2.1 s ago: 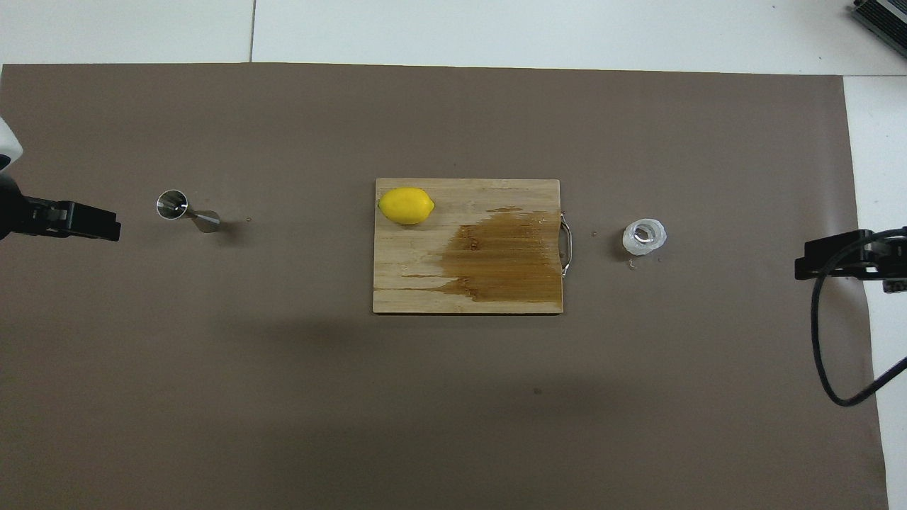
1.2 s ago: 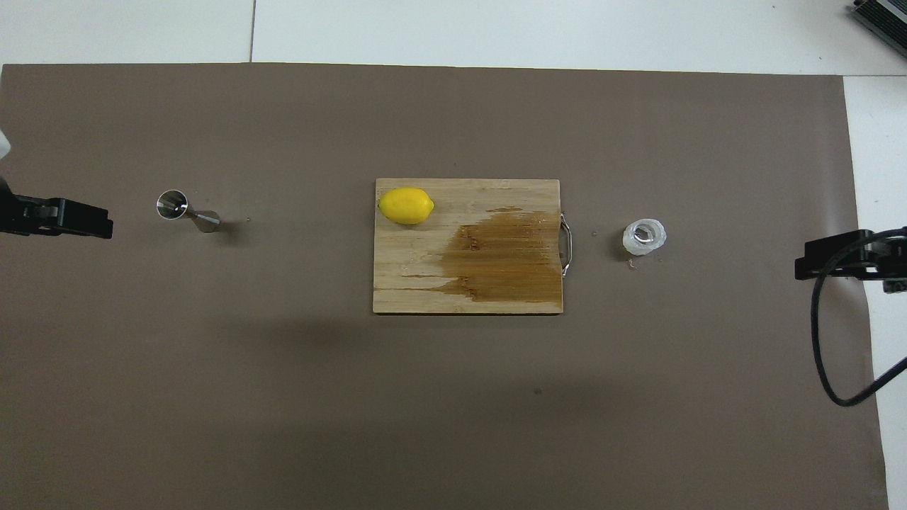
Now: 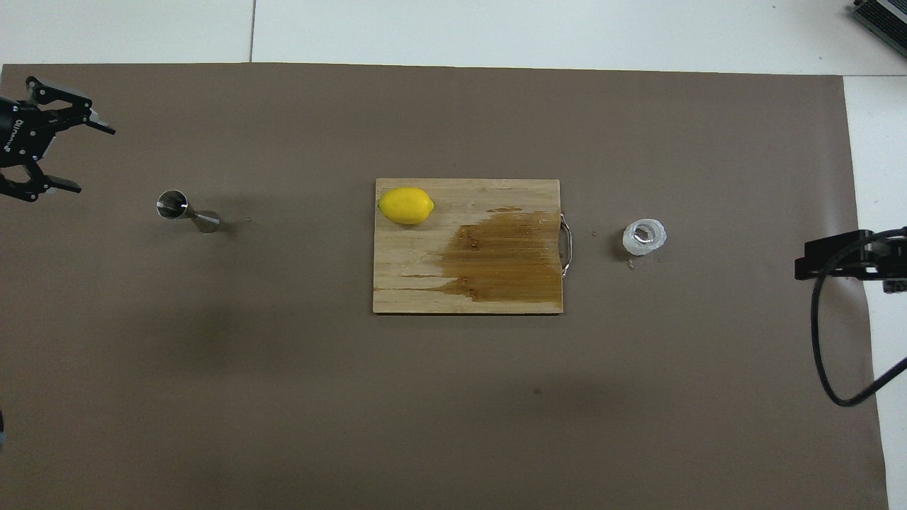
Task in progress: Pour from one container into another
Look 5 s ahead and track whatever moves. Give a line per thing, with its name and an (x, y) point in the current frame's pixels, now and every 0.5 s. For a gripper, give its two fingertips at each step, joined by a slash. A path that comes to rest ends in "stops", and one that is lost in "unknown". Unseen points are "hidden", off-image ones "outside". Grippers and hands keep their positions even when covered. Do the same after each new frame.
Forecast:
metal jigger: (187, 211) (187, 211) (187, 211) (187, 211) (187, 211) (187, 211) (187, 211) (182, 205) (174, 180) (248, 161) (340, 162)
robot's left gripper: (104, 130)/(73, 184) (88, 118)/(87, 177) (126, 158)/(133, 209) (146, 183)/(155, 231) (159, 198)/(172, 243) (172, 197)/(187, 241) (185, 189)/(202, 233) (190, 198)/(196, 210) (182, 178)/(185, 183) (263, 147)/(266, 152) (357, 149)/(362, 153)

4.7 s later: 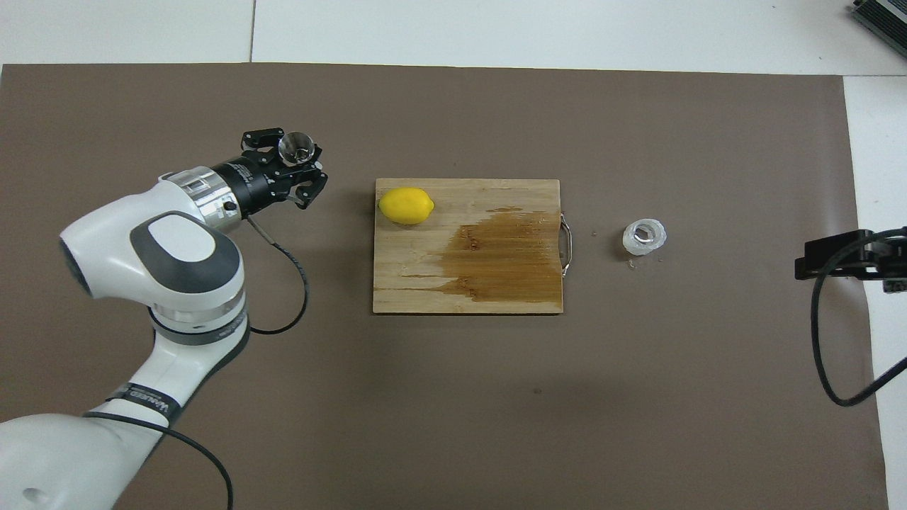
metal jigger: (300, 156) (376, 168) (441, 178) (474, 188) (479, 198) (483, 208) (483, 215) (482, 220) (480, 224) (477, 227) (472, 227)
robot's left gripper: (315, 144)/(319, 149) (391, 155)/(396, 159) (447, 160)/(452, 165) (492, 178)/(495, 184) (492, 189)/(495, 194) (497, 198)/(500, 203) (498, 204)/(500, 209) (496, 208)/(499, 213) (494, 212)/(497, 217) (489, 215)/(492, 220) (480, 208)/(488, 224)

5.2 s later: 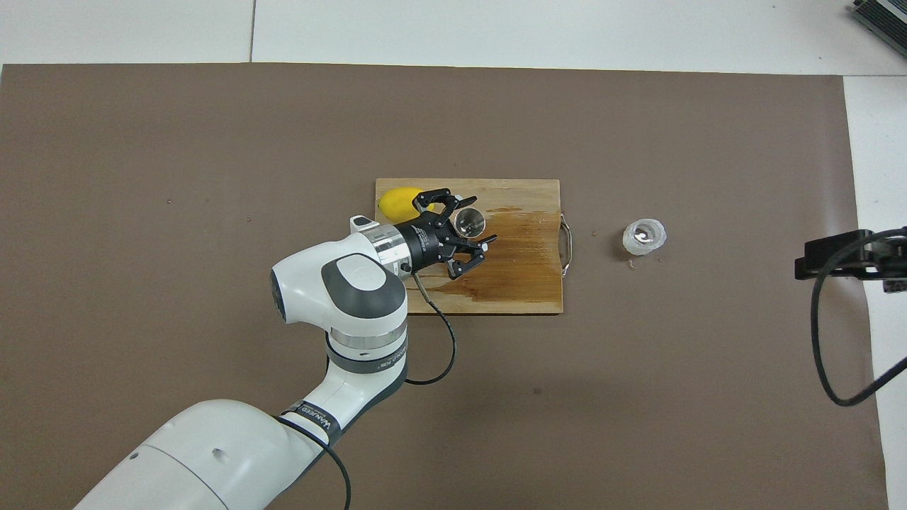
robot's left gripper: (472, 199)/(491, 232) (455, 183)/(482, 229) (443, 186)/(473, 234) (446, 167)/(470, 221) (430, 137)/(424, 198) (357, 136)/(315, 176) (231, 179)/(167, 191) (175, 216)/(100, 222) (153, 208)/(71, 212) (162, 210)/(84, 213) (162, 216)/(83, 219)
robot's right gripper: (889, 283)/(805, 271) (889, 283)/(805, 271) (889, 284)/(805, 272) (893, 310)/(807, 300) (893, 285)/(827, 324) (850, 241)/(824, 306) (754, 230)/(750, 290) (689, 208)/(690, 259) (652, 206)/(654, 255) (630, 208)/(633, 254) (627, 218)/(628, 242)

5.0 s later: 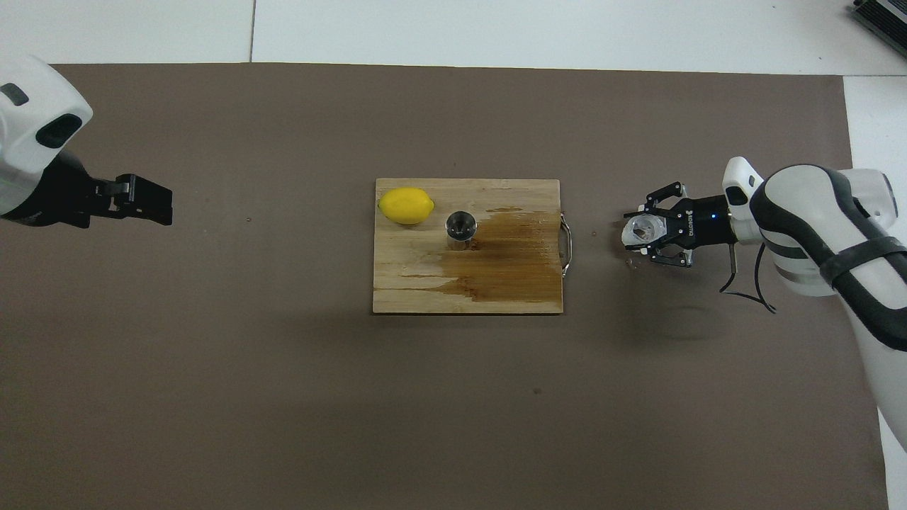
small clear cup: (643, 231) (645, 228) (575, 215) (500, 222) (498, 226) (491, 229) hidden hidden hidden hidden hidden
robot's right gripper: (627, 219)/(628, 243) (610, 205)/(610, 231) (547, 209)/(545, 235) (495, 216)/(489, 243) (496, 218)/(488, 245) (495, 214)/(488, 241) (481, 204)/(477, 232) (482, 207)/(479, 234) (488, 208)/(486, 235) (488, 209)/(486, 230) (492, 202)/(486, 223)

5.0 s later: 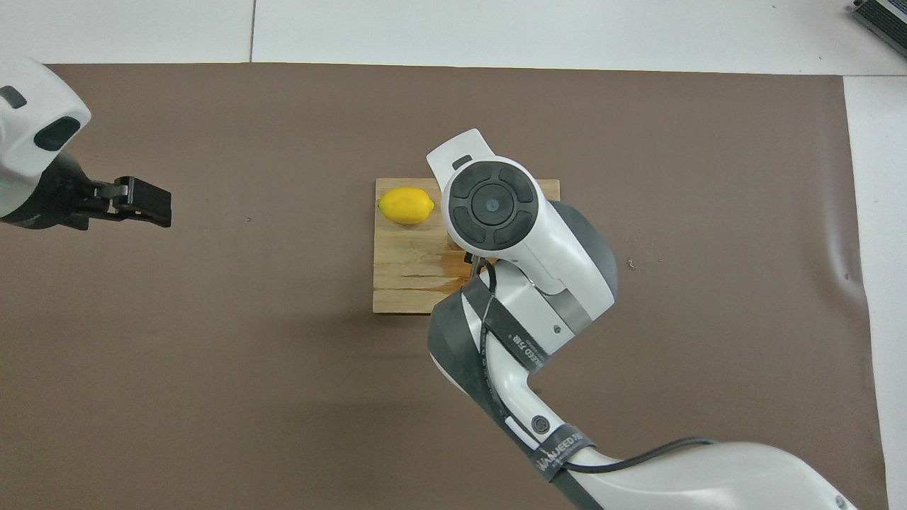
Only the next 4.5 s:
small clear cup: hidden hidden (561, 167) (596, 176) (643, 210) (660, 241) stops
robot's right gripper: (493, 201)/(486, 222) (503, 186)/(496, 206) (550, 164)/(546, 184) (609, 186)/(606, 205) (649, 221)/(648, 239) (634, 234)/(633, 250) (655, 205)/(651, 255) (702, 212)/(696, 265) (692, 226)/(664, 269) (699, 240)/(649, 261)

